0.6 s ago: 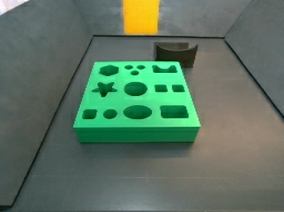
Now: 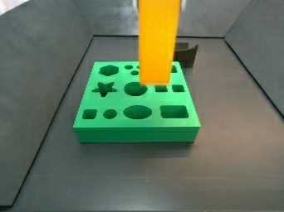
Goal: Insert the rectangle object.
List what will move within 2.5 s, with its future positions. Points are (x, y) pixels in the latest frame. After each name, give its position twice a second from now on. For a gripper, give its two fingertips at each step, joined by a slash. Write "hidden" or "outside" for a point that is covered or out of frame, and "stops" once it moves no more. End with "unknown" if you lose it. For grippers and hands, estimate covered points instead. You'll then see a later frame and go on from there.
orange rectangular block: (158, 33) (172, 51) (185, 61) (186, 70) (184, 77) (184, 88)
robot gripper: (136, 11)/(182, 12) (152, 38)/(196, 41) (166, 50)/(209, 51) (169, 60)/(210, 62) (167, 68)/(208, 70) (169, 81)/(206, 82)

